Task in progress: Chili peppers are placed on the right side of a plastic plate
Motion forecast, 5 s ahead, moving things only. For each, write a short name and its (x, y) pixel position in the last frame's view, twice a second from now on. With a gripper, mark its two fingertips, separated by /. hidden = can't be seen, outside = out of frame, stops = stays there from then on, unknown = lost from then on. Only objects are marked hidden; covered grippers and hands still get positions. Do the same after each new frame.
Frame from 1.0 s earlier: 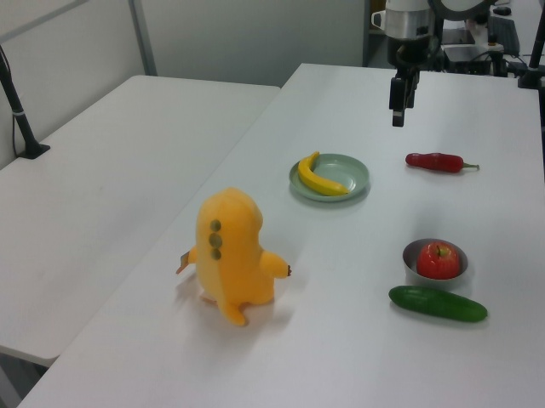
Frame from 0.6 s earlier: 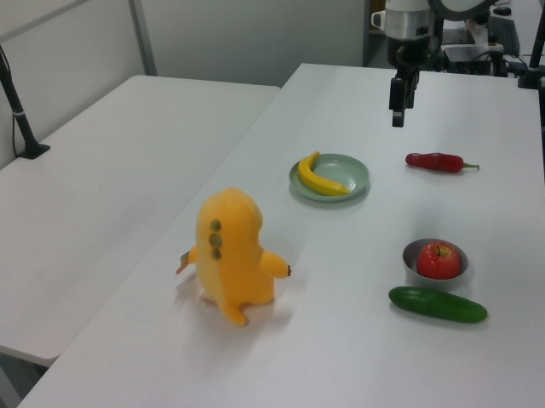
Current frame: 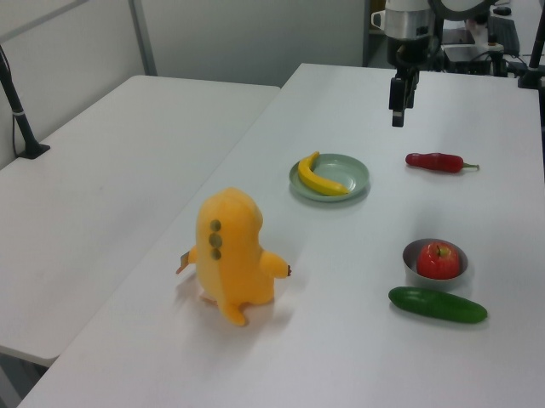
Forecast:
red chili pepper: (439, 162) (439, 162) (439, 162) (439, 162) (439, 162) (439, 162) (438, 162) (433, 157) (414, 139) (390, 128) (369, 130)
gripper: (408, 109)/(399, 127) (412, 105)/(401, 123) (422, 101)/(411, 119) (437, 108)/(428, 127) (433, 135)/(426, 155) (434, 144)/(428, 165) (436, 153)/(432, 173) (433, 161)/(432, 169) (412, 141)/(410, 149) (387, 123)/(384, 130) (366, 130)/(362, 137)

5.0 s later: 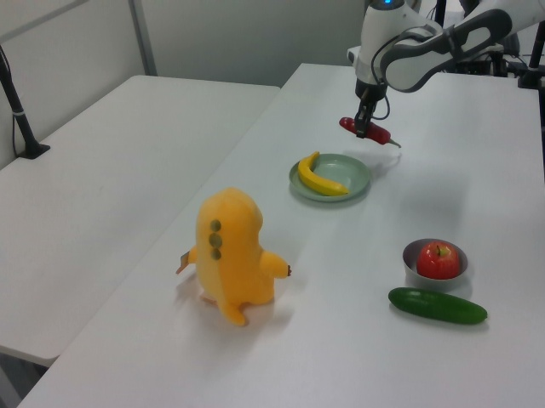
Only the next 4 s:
red chili pepper: (368, 131) (355, 138) (352, 137) (354, 141) stops
gripper: (365, 130)/(361, 138) (353, 136)/(349, 143) (349, 135)/(345, 142) (351, 127)/(341, 142) (353, 115)/(339, 134) (375, 88)/(360, 107) (394, 77)/(378, 93) (393, 94)/(379, 111) (390, 100)/(376, 117)

